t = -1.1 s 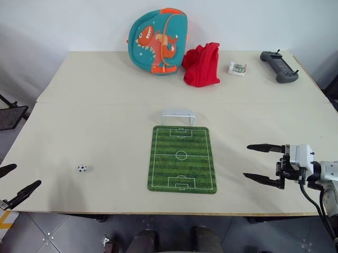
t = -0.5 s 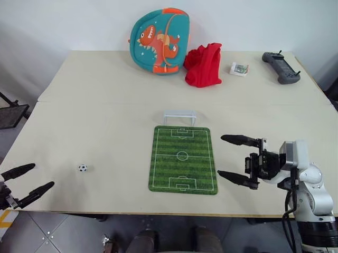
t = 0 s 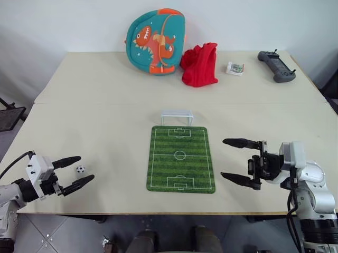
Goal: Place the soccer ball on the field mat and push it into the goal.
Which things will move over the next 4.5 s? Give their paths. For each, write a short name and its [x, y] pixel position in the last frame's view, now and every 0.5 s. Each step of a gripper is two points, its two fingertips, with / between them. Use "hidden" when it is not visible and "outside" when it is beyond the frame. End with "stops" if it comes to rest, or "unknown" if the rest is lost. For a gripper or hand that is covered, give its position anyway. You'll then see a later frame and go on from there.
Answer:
small soccer ball: [80, 169] [82, 170] [117, 149] [172, 173] [184, 179] [184, 177] [184, 177] [183, 177] [182, 177] hidden
left gripper: [81, 158]/[95, 176] [88, 164]/[94, 171] [124, 143]/[127, 152] [178, 168]/[180, 179] [191, 174]/[193, 187] [192, 171]/[194, 190] [185, 177]/[187, 190] [178, 186]/[179, 190] [194, 173]/[195, 177] [187, 128]/[189, 132]
right gripper: [222, 141]/[220, 173] [234, 147]/[231, 178] [254, 157]/[251, 187] [269, 176]/[268, 208] [253, 173]/[255, 208] [246, 169]/[248, 203] [244, 162]/[244, 195] [244, 156]/[242, 187] [246, 158]/[242, 188] [248, 139]/[237, 164]

